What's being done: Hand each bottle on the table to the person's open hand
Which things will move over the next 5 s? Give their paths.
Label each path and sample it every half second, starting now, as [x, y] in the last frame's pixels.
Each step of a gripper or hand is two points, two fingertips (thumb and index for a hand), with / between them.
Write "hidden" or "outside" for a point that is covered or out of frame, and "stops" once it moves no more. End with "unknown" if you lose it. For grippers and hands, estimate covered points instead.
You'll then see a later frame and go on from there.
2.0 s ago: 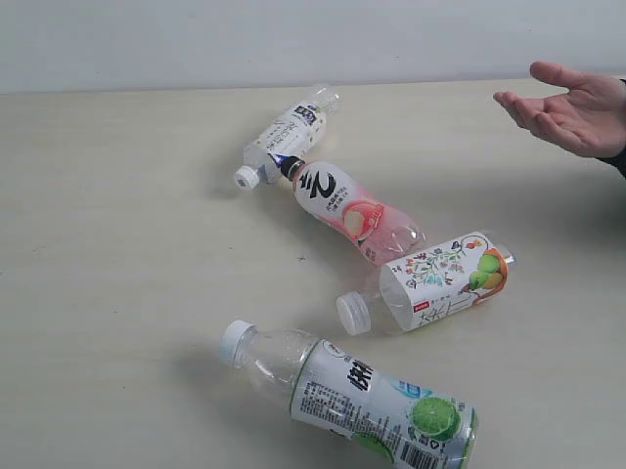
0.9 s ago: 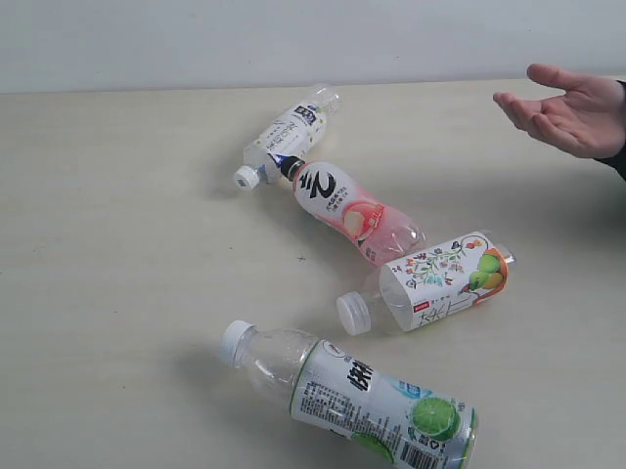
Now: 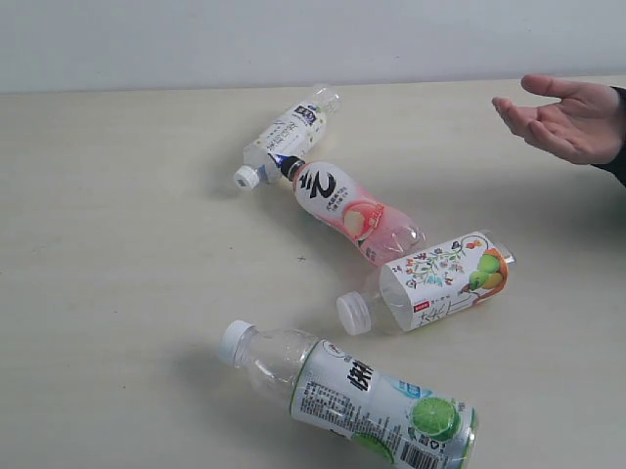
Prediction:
lime-label bottle: [354, 398] [354, 398] [354, 398] [354, 398] [354, 398] [354, 398] [354, 398] [354, 398] [354, 398] [354, 398] [339, 359]
person's hand: [523, 81]/[493, 101] [523, 80]/[497, 96] [521, 82]/[496, 96] [519, 85]/[496, 95] [519, 85]/[497, 99] [519, 86]/[497, 100] outside outside outside [537, 67]/[494, 107] [530, 73]/[484, 115]
robot's right gripper: outside outside outside outside [503, 198]/[503, 198] [333, 377]/[351, 347] [302, 465]/[344, 397] [333, 441]/[378, 368] [327, 450]/[378, 356] [324, 462]/[374, 372] [342, 458]/[372, 401]

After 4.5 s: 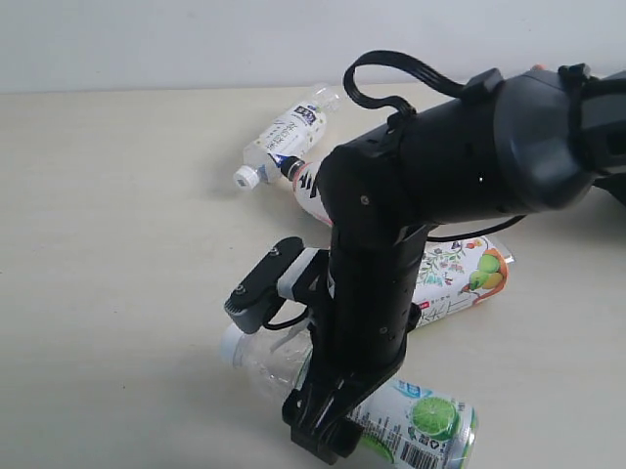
lime-label bottle: [354, 398] [339, 359] [325, 320] [381, 200] [560, 109] [610, 121] [569, 149] [557, 154] [552, 152] [548, 152] [543, 147]
person's hand: [537, 67]/[494, 107] [530, 73]/[484, 115] [523, 78]/[474, 123] [533, 88]/[477, 127] [523, 86]/[475, 121] [525, 88]/[480, 126] [528, 94]/[482, 134] [527, 91]/[481, 132] [528, 92]/[479, 129] [530, 90]/[477, 127] [537, 76]/[476, 119]
robot's right gripper: [324, 462]/[374, 372] [342, 458]/[372, 401] [333, 455]/[367, 396] [349, 245]/[397, 193] [524, 140]/[590, 111] [576, 148]/outside [533, 191]/[588, 176] [516, 176]/[570, 163] [508, 175]/[576, 160] [505, 174]/[577, 159] [547, 55]/outside

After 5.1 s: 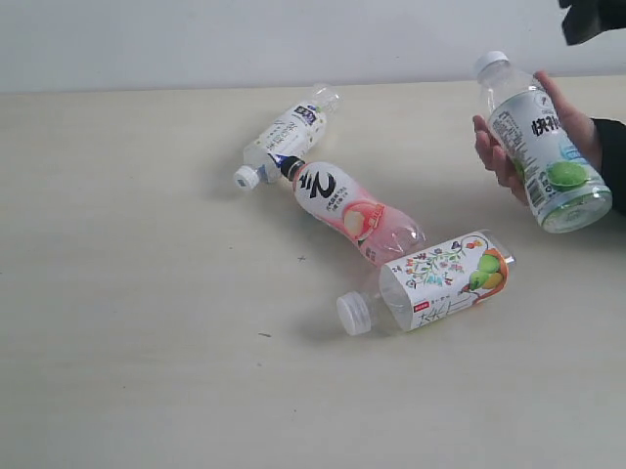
person's hand: [539, 73]/[475, 117] outside outside outside outside outside outside outside [541, 61]/[470, 104] stops
robot's right gripper: [575, 31]/outside outside outside outside outside outside outside [579, 292]/[580, 292] [487, 278]/[487, 277] [492, 231]/[495, 230] [468, 275]/[487, 233]

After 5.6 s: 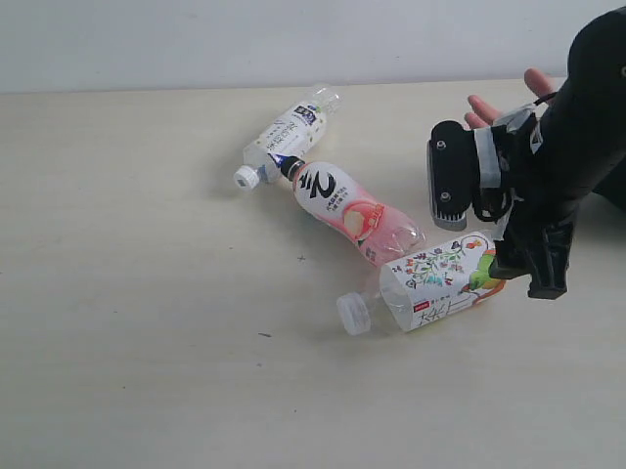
floral and fruit label bottle: [431, 283] [431, 283] [431, 283] [429, 284] [428, 283] [427, 278] [427, 278] [458, 235] [510, 163] [562, 91] [571, 110]
pink peach bottle with black cap: [354, 211] [354, 211] [354, 211] [352, 211] [356, 204] [369, 183] [381, 172] [392, 165] [400, 159] [409, 153] [412, 151]
person's hand: [529, 72]/[469, 98] [521, 79]/[468, 101] [520, 80]/[468, 101] [520, 80]/[467, 102] [519, 81]/[467, 102] [518, 82]/[466, 103] [518, 83]/[466, 103] [518, 84]/[464, 106] [519, 85]/[461, 113] [519, 86]/[459, 119] [523, 92]/[461, 131]
robot's right gripper: [499, 280]/[491, 217] [487, 286]/[469, 220] [482, 301]/[461, 231] [470, 307]/[449, 239] [466, 315]/[451, 260] [466, 312]/[451, 259] [466, 311]/[451, 258] [466, 308]/[451, 254] [447, 217]/[473, 164] [545, 105]/[617, 74] [541, 158]/[605, 144]

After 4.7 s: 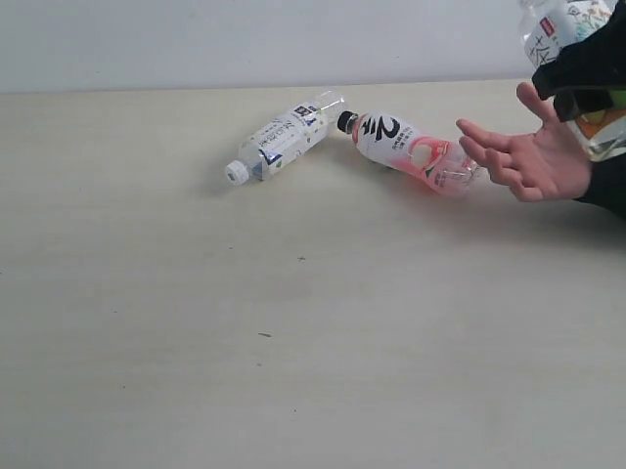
floral and fruit label bottle: [582, 72] [565, 130] [556, 162] [555, 164] [551, 166] hidden hidden hidden hidden hidden hidden
person's hand: [520, 86]/[458, 122] [527, 92]/[464, 134] [541, 86]/[473, 134] [545, 86]/[477, 133] [546, 83]/[476, 135] outside outside outside outside outside outside
robot's right gripper: [558, 119]/outside [531, 177]/[593, 165] [530, 200]/[590, 187] [521, 202]/[599, 185] [527, 179]/[612, 159] outside outside outside outside outside outside

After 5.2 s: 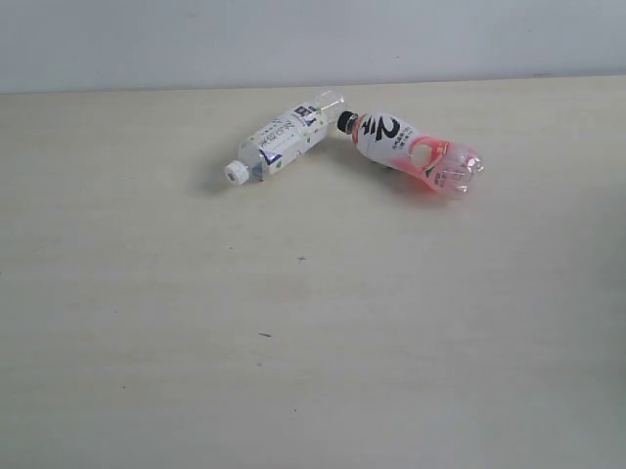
person's hand: outside outside outside outside outside outside [573, 11]/[517, 40] [538, 55]/[482, 86] [515, 83]/[459, 117] [512, 86]/[455, 122] [512, 87]/[456, 120]
robot's right gripper: outside outside outside outside outside outside outside [516, 44]/[535, 40] [426, 76]/[469, 62] [399, 101]/[441, 68] [402, 144]/[437, 101]

